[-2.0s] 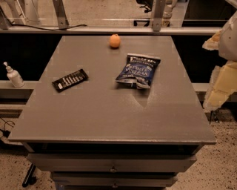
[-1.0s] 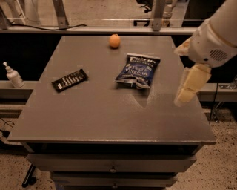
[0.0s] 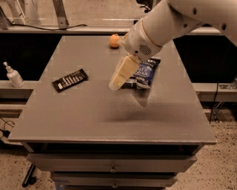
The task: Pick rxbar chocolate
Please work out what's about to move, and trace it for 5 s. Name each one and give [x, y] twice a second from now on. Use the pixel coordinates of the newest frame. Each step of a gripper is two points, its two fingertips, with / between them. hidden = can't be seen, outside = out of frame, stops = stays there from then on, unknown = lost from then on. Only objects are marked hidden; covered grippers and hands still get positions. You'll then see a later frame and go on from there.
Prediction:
robot gripper: [113, 88]/[119, 43] [107, 87]/[114, 43] [91, 86]/[100, 44] [81, 88]/[92, 48] [72, 90]/[83, 53] [70, 91]/[81, 58] [70, 88]/[77, 66] [68, 86]/[72, 73] stops

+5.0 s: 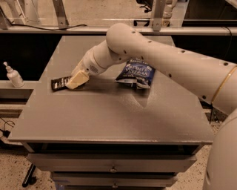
black RXBAR chocolate bar: [69, 82] [75, 68] [76, 73] [76, 73] [76, 73] [76, 73] [76, 73] [76, 73] [76, 73] [76, 73] [77, 71]
robot gripper: [68, 86]/[72, 73] [69, 64]/[67, 62] [67, 61]/[66, 59] [70, 64]/[69, 62] [74, 68]/[73, 65] [73, 77]/[81, 58] [76, 84]/[90, 50] [79, 86]/[93, 54] [81, 86]/[93, 59] [82, 82]/[88, 66] [85, 74]/[86, 69]

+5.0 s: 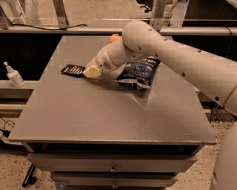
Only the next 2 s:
black RXBAR chocolate bar: [77, 71] [73, 69] [69, 63] [66, 57] [63, 54]
robot gripper: [85, 74]/[86, 69] [80, 70]/[81, 65] [75, 64]/[76, 58] [71, 57]/[72, 52] [68, 53]/[69, 48]

